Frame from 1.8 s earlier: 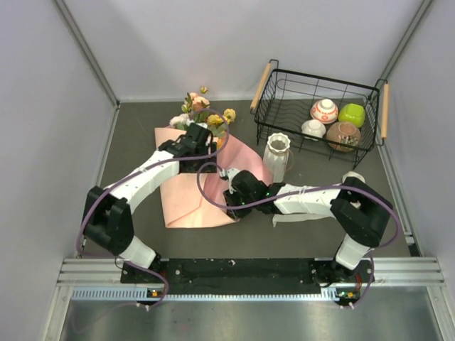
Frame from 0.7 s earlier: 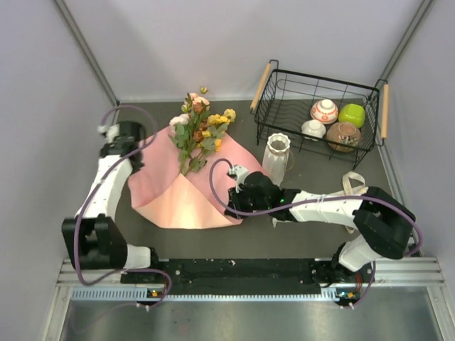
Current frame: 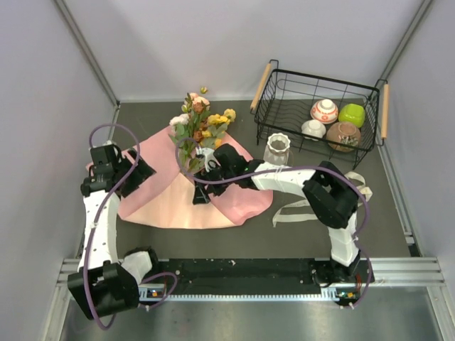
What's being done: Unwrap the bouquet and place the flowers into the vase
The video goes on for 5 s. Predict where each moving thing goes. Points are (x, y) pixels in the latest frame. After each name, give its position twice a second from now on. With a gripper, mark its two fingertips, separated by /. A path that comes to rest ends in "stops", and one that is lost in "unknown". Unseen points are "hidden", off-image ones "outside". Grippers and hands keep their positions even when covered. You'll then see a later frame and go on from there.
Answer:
pink wrapping paper: (188, 178) (187, 178) (187, 181) (186, 187) stops
pale pink peony stem: (185, 152) (185, 152) (185, 152) (185, 152) (185, 152) (185, 152) (184, 150) (182, 146) (175, 125) (200, 125) (225, 129)
robot's left gripper: (138, 186)/(154, 172) (157, 193)/(170, 182) (150, 173)/(164, 163) (179, 200)/(182, 194) (173, 182)/(180, 173) (181, 172)/(187, 170) (182, 169)/(185, 168) (185, 168)/(185, 168) (178, 146)/(178, 146) (204, 162)/(204, 162) (224, 178)/(224, 178)
robot's right gripper: (194, 203)/(206, 193) (191, 203)/(194, 201) (191, 245)/(196, 237) (196, 242)/(203, 234) (201, 243)/(203, 241) (209, 209)/(214, 205) (229, 210)/(233, 205) (230, 210)/(235, 205) (230, 208)/(236, 203) (217, 171)/(228, 162) (220, 158)/(225, 154)

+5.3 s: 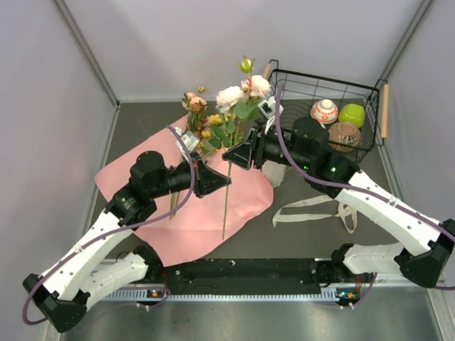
pale pink peony stem: (235, 132) (238, 130) (273, 101) (308, 66) (310, 63) (319, 61) (297, 95) (298, 119) stops
robot's left gripper: (230, 180)/(230, 180) (234, 179)/(234, 179) (212, 165)/(225, 177) (199, 166)/(215, 174) (197, 166)/(214, 174) (200, 166)/(217, 174) (196, 167)/(214, 174) (197, 172)/(216, 177) (194, 173)/(213, 177) (175, 172)/(192, 168) (177, 164)/(179, 163)
robot's right gripper: (223, 154)/(228, 150) (232, 147)/(232, 147) (259, 129)/(259, 129) (299, 83)/(300, 82) (296, 89)/(297, 89) (306, 76)/(307, 76) (284, 114)/(284, 114) (286, 134)/(287, 134) (277, 141)/(289, 139) (272, 152)/(297, 145) (275, 182)/(296, 172)

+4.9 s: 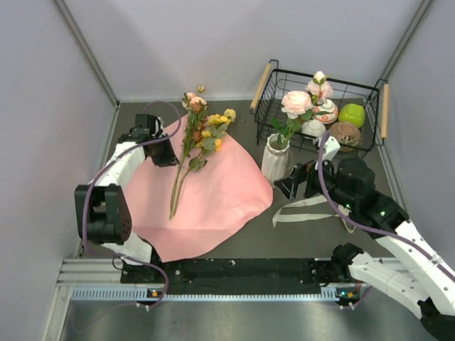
yellow flower stem: (203, 151) (203, 151) (203, 150) (203, 150) (203, 149) (201, 146) (211, 127) (206, 101) (205, 103) (223, 93) (270, 63)
brown rose stem: (191, 149) (191, 149) (191, 149) (191, 149) (187, 149) (182, 148) (189, 149) stops
robot's left gripper: (176, 164)/(179, 163) (184, 167)/(193, 167) (186, 175)/(193, 176) (187, 176)/(194, 177) (185, 175)/(192, 176) (193, 173)/(193, 173) (203, 159)/(203, 159) (199, 157)/(199, 157) (203, 164)/(203, 164) (195, 161)/(206, 169) (192, 159)/(205, 166)
robot's right gripper: (275, 181)/(296, 171) (272, 186)/(293, 175) (272, 186)/(293, 176) (272, 186)/(292, 176) (272, 187)/(292, 176) (271, 188)/(291, 177) (257, 187)/(274, 177) (209, 148)/(227, 141) (197, 137)/(205, 135) (215, 130)/(215, 129) (273, 88)/(274, 87)

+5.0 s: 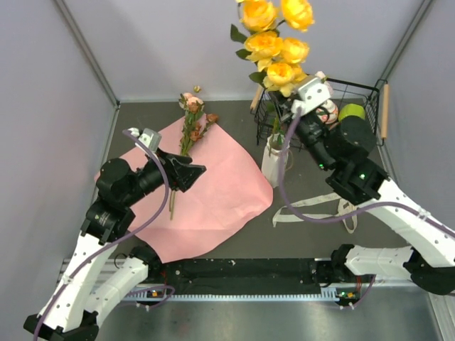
yellow flower stem: (274, 60) (265, 64) (266, 66) (254, 97) (255, 110) (261, 119) (259, 115) (251, 121) stops
robot's left gripper: (192, 159)/(205, 166) (188, 160)/(202, 168) (188, 161)/(202, 168) (187, 162)/(201, 169) (187, 163)/(200, 170) (186, 163)/(200, 169) (187, 164)/(201, 169) (178, 168)/(194, 168) (176, 162)/(180, 160) (178, 158)/(184, 157) (182, 160)/(186, 159)
robot's right gripper: (271, 89)/(272, 88) (272, 86)/(273, 85) (273, 83)/(274, 82) (265, 116)/(265, 115) (266, 126)/(266, 126) (265, 134)/(275, 129) (263, 140)/(290, 127) (278, 158)/(304, 145) (265, 186)/(285, 172) (263, 190)/(282, 176) (263, 190)/(281, 177)

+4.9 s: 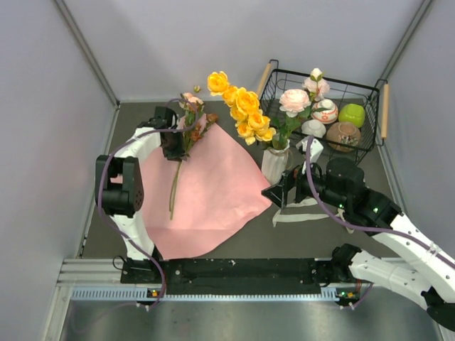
brown rose stem: (189, 149) (189, 149) (189, 149) (189, 149) (190, 149) (190, 150) (191, 152) (190, 148) (185, 131) (180, 115) (176, 110)
robot's left gripper: (181, 160)/(185, 159) (181, 159)/(188, 157) (181, 160)/(188, 159) (180, 160)/(188, 158) (180, 150)/(188, 149) (182, 155)/(189, 153) (185, 161)/(191, 160) (190, 162)/(190, 162) (192, 153)/(192, 153) (182, 135)/(182, 135) (178, 141)/(178, 141)
robot's right gripper: (263, 190)/(281, 177) (262, 191)/(280, 178) (262, 191)/(280, 178) (262, 191)/(280, 178) (262, 191)/(280, 178) (261, 191)/(280, 178) (261, 191)/(280, 178) (261, 192)/(279, 179) (260, 192)/(278, 180) (246, 192)/(262, 180) (194, 186)/(205, 170)

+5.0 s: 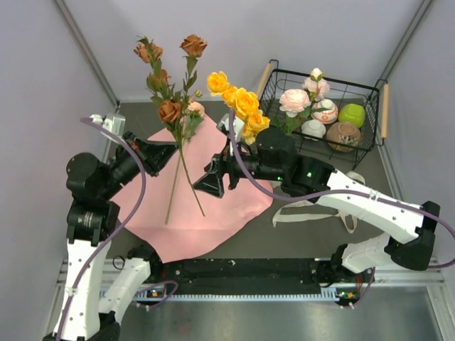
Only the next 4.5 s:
brown rose stem: (176, 110) (189, 117) (195, 126) (198, 130) (220, 120) (257, 100) (298, 78) (302, 84) (288, 112) (287, 124)
robot's left gripper: (178, 142)/(178, 142) (186, 155)/(186, 155) (191, 164)/(191, 164) (193, 166)/(193, 166) (192, 159)/(196, 170) (190, 153)/(198, 164) stops
robot's right gripper: (193, 185)/(204, 169) (187, 176)/(193, 166) (193, 160)/(200, 147) (188, 159)/(192, 151) (199, 150)/(199, 150) (287, 113)/(288, 112) (298, 93)/(299, 93) (292, 92)/(293, 92) (284, 116)/(284, 116) (281, 130)/(282, 129)

